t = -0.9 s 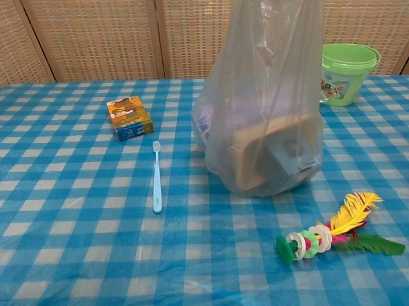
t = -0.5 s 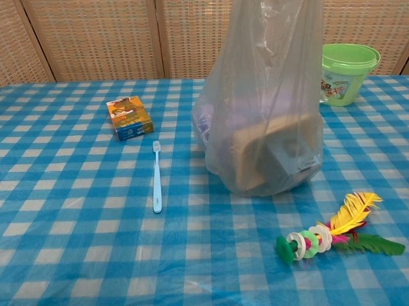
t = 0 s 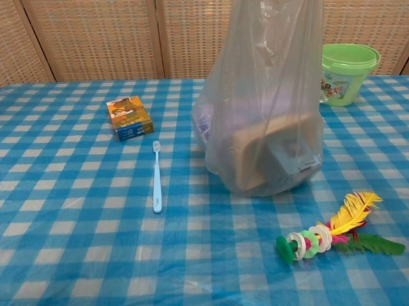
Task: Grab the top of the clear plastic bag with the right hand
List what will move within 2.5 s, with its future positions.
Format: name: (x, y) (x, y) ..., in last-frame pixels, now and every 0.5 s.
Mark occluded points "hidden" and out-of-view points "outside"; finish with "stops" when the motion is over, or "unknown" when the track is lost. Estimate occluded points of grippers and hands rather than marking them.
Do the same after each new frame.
clear plastic bag with items inside: (263, 101) (263, 101) (260, 101) (254, 99) stops

